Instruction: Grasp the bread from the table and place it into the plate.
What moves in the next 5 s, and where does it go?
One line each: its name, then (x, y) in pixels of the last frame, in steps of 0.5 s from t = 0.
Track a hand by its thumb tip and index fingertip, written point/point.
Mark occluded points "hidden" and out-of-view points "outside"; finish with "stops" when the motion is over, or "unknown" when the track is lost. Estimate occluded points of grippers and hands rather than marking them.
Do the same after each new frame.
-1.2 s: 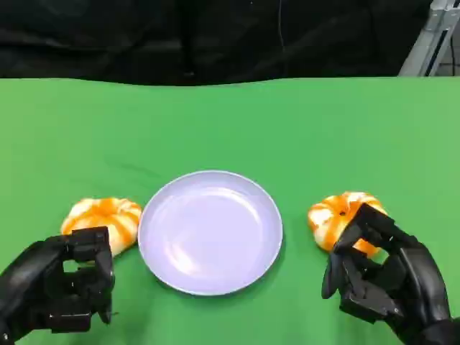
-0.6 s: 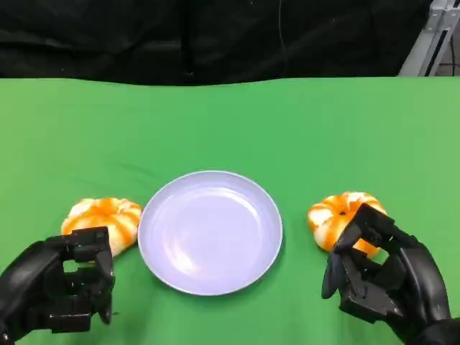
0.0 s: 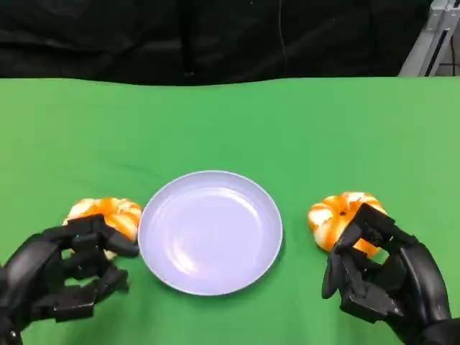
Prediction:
orange-striped round bread: (103, 229) (103, 229) (103, 228) (103, 228) (106, 226) (106, 219) (129, 188) (166, 188) (212, 208) (211, 222) (216, 239)
left robot hand: (125, 285)/(136, 251) (129, 270)/(134, 196) (119, 265)/(125, 202) (109, 260)/(117, 208) (114, 257)/(121, 208) (109, 247)/(116, 203) (132, 217)/(139, 171) (168, 217)/(175, 170) (211, 235)/(221, 190) (197, 248)/(225, 201) (204, 257)/(223, 193)

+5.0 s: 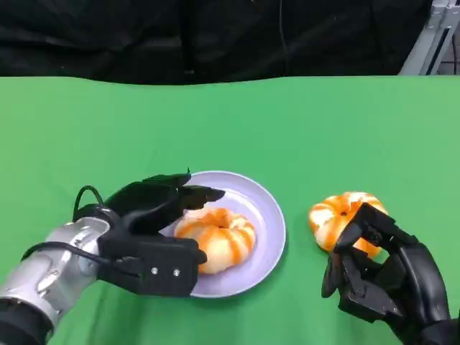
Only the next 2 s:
left robot hand: (204, 257)/(223, 193) (188, 222)/(208, 172) (140, 276)/(145, 240) (92, 322)/(92, 283) (91, 324)/(92, 286)

